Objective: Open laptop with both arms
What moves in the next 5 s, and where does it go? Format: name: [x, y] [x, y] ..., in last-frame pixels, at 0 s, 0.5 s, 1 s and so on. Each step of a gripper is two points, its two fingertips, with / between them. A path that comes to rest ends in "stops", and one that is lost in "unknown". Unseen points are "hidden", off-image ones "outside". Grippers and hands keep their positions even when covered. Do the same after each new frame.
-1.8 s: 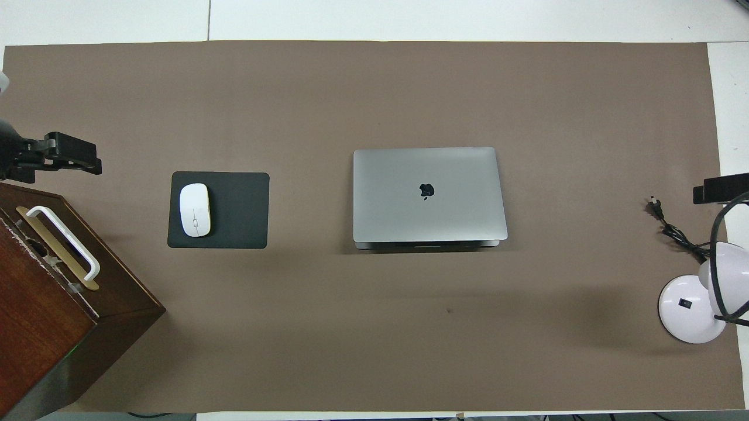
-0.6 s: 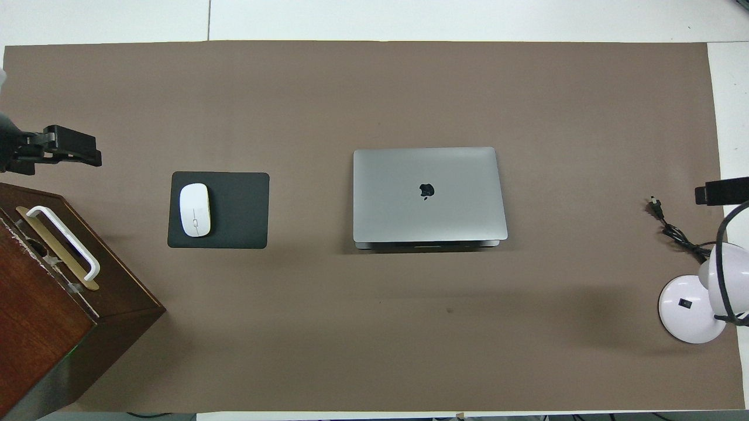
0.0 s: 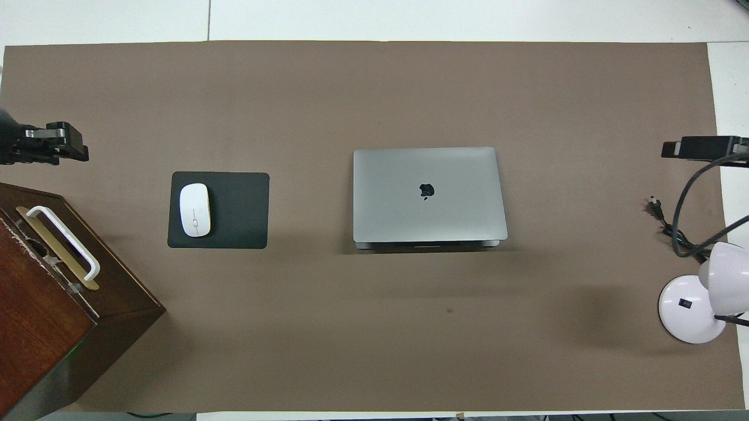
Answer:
robot's left gripper: [84, 153]/[52, 157] [78, 135]/[77, 135] [148, 146]/[148, 146] [239, 199]/[238, 199] [290, 224]/[290, 224] [325, 234]/[325, 234] [333, 237]/[333, 237] [343, 237]/[343, 237] [356, 225]/[356, 225] [363, 225]/[363, 225] [363, 225]/[363, 225]
robot's right gripper: [718, 156]/[668, 150] [632, 157]/[604, 130] [540, 200]/[523, 165] [482, 242]/[469, 207] [462, 255]/[448, 221] [450, 256]/[436, 223] [446, 237]/[432, 205] [442, 224]/[428, 192] [441, 223]/[427, 190] [440, 218]/[426, 185] [434, 174]/[423, 137]

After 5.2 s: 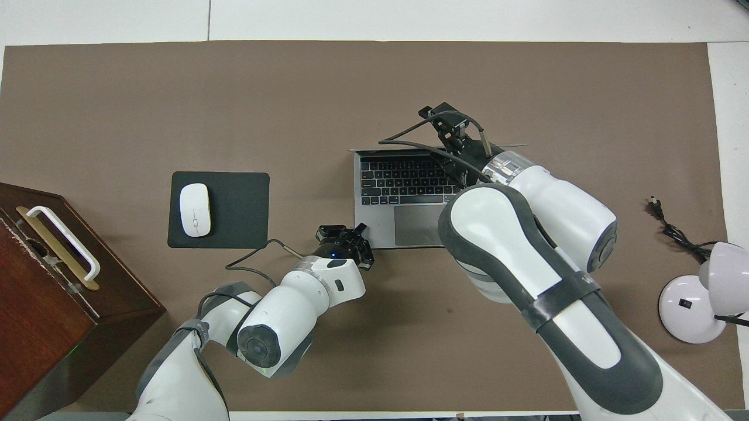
silver laptop: [428, 196] [429, 177] stops
robot's left gripper: [364, 225]/[363, 225] [364, 225]/[363, 225] [364, 224]/[363, 223] [349, 200]/[348, 200] [306, 179]/[305, 179] [231, 161]/[231, 161] [119, 166]/[118, 166] [96, 176]/[62, 182] [75, 168]/[11, 181] stops
robot's right gripper: [433, 149]/[423, 111] [444, 114]/[438, 73] [421, 94]/[414, 48] outside outside [616, 25]/[564, 14] [687, 111]/[623, 112] outside/[691, 156] [729, 178]/[666, 173] [742, 171]/[677, 167] outside/[690, 166]

